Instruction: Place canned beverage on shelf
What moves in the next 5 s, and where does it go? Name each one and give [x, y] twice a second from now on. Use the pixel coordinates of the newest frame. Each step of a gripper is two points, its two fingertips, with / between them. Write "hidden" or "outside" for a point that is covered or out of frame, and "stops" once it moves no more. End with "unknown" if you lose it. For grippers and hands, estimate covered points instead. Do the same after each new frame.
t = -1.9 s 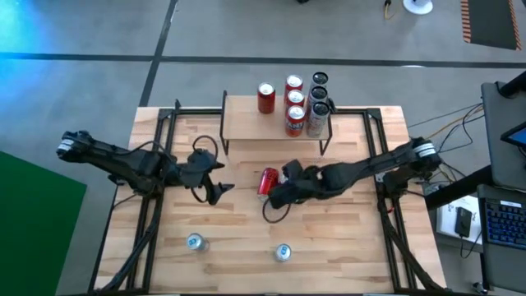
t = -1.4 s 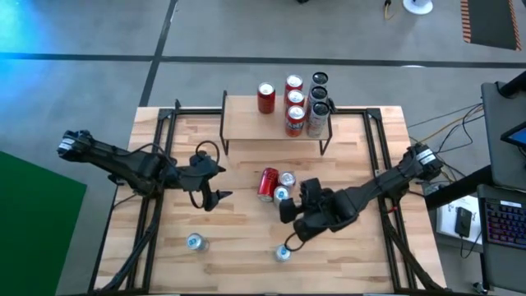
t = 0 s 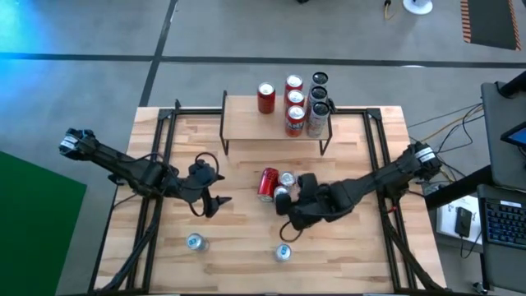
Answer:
robot's left gripper: [224, 179]/[231, 197] [224, 176]/[232, 194] [224, 176]/[232, 194] [225, 173]/[233, 192] [224, 171]/[233, 190] [225, 171]/[233, 190] [225, 170]/[233, 189] [224, 169]/[234, 187] [224, 167]/[234, 186] [220, 165]/[231, 183] [211, 166]/[221, 184]
robot's right gripper: [277, 198]/[295, 195] [276, 183]/[294, 182] [269, 196]/[284, 189] [269, 211]/[282, 202] [266, 200]/[280, 191] [267, 201]/[281, 193] [267, 207]/[281, 198] [267, 209]/[281, 200] [265, 195]/[280, 186] [280, 172]/[297, 166] [277, 179]/[295, 172]

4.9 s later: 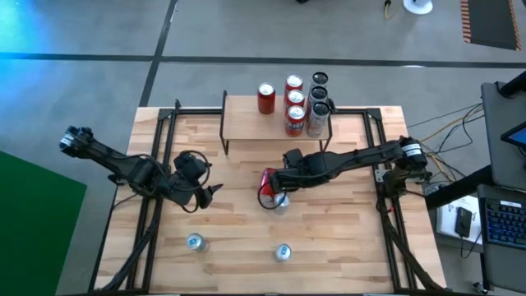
red cola can: hidden hidden hidden hidden hidden [262, 168] [260, 169] hidden hidden hidden [259, 130]
red cola can: [267, 184] [266, 184] [265, 183] [261, 182] [256, 181] [253, 180] [252, 180] hidden [259, 182] [258, 181] [255, 180]
robot's left gripper: [212, 166]/[222, 184] [211, 165]/[221, 184] [212, 166]/[221, 185] [213, 164]/[222, 184] [224, 154]/[234, 173] [248, 154]/[255, 175] [262, 151]/[271, 171] [262, 150]/[271, 170] [258, 148]/[267, 166] [255, 146]/[264, 162] [260, 119]/[267, 133]
robot's right gripper: [278, 178]/[297, 171] [275, 182]/[294, 175] [277, 184]/[291, 179] [271, 184]/[285, 179] [264, 166]/[278, 160] [259, 161]/[273, 155] [259, 161]/[273, 156] [260, 161]/[275, 156] [254, 166]/[269, 158] [253, 159]/[269, 152] [276, 141]/[295, 131]

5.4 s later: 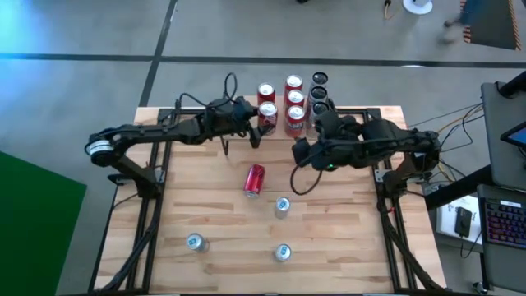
slim silver can with blue tab: [282, 207] [282, 207] [282, 207] [282, 207] [282, 207] [282, 207] [282, 207] [282, 207] hidden hidden [279, 219]
robot's left gripper: [267, 110]/[274, 124] [267, 107]/[275, 119] [268, 106]/[275, 118] [263, 106]/[273, 118] [252, 111]/[262, 123] [229, 122]/[240, 135] [232, 152]/[242, 165] [228, 172]/[237, 184] [216, 184]/[225, 196] [207, 191]/[213, 205] [204, 194]/[210, 209]
robot's right gripper: [295, 139]/[316, 128] [313, 127]/[333, 116] [323, 121]/[342, 109] [323, 121]/[342, 109] [323, 120]/[342, 109] [304, 137]/[323, 125] [282, 167]/[300, 155] [271, 186]/[291, 177] [258, 198]/[278, 191] [256, 201]/[276, 198] [253, 199]/[272, 198]

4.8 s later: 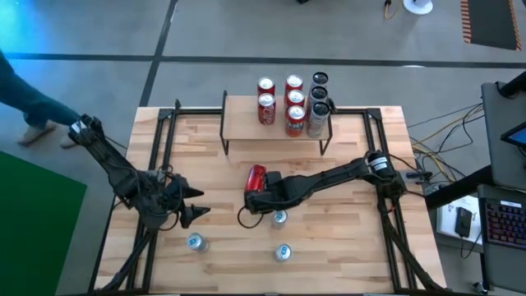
red cola can: [256, 181] [255, 181] [255, 181] [251, 181] [251, 181] [258, 176] [260, 173] [254, 171] [253, 170] [251, 169] [246, 162]
robot's left gripper: [204, 194]/[210, 208] [204, 193]/[210, 208] [205, 193]/[212, 207] [206, 188]/[215, 201] [207, 189]/[216, 204] [213, 178]/[218, 196] [225, 156]/[227, 173] [240, 155]/[239, 173] [249, 154]/[248, 171] [259, 159]/[260, 174] [251, 152]/[254, 167]
robot's right gripper: [254, 198]/[273, 196] [252, 183]/[271, 185] [250, 177]/[268, 180] [242, 182]/[258, 181] [246, 186]/[259, 184] [258, 180]/[271, 172] [252, 182]/[261, 168] [247, 177]/[256, 161] [245, 177]/[253, 160] [245, 177]/[253, 160] [244, 173]/[255, 156]

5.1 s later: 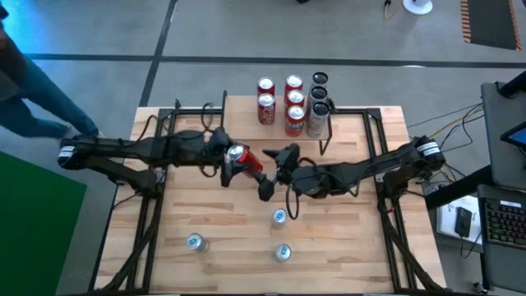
red cola can: [245, 160] [257, 138] [261, 131] [265, 124] stops
robot's left gripper: [249, 149]/[253, 164] [260, 126]/[267, 141] [266, 114]/[274, 127] [265, 109]/[276, 123] [262, 107]/[274, 122] [242, 143]/[252, 162] [199, 189]/[206, 208] [178, 220]/[180, 242] [175, 226]/[182, 246] [191, 217]/[201, 233] [222, 208]/[230, 225]
robot's right gripper: [247, 167]/[261, 151] [274, 150]/[292, 138] [302, 140]/[322, 131] [305, 133]/[325, 124] [306, 126]/[327, 118] [282, 146]/[297, 132] [243, 181]/[255, 164] [206, 231]/[209, 209] [207, 239]/[208, 218] [256, 221]/[267, 201] [288, 210]/[303, 193]

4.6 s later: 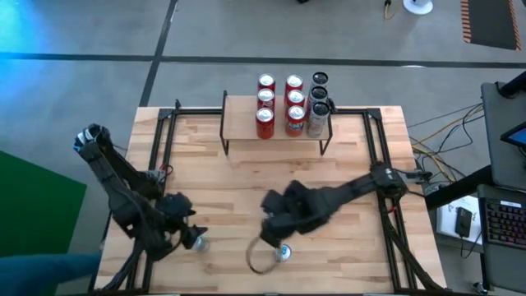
robot's left gripper: [195, 213]/[207, 228] [224, 201]/[233, 219] [228, 185]/[239, 199] [231, 187]/[243, 199] [216, 181]/[228, 199] [206, 199]/[217, 216] [209, 207]/[215, 222] [215, 207]/[217, 222] [217, 201]/[219, 216] [223, 194]/[226, 208] [239, 193]/[239, 209]
robot's right gripper: [265, 220]/[277, 200] [283, 211]/[296, 195] [278, 210]/[290, 197] [284, 203]/[298, 193] [278, 193]/[293, 181] [279, 201]/[292, 187] [280, 209]/[291, 194] [270, 223]/[280, 205] [270, 222]/[283, 205] [275, 220]/[283, 209] [260, 220]/[261, 205]

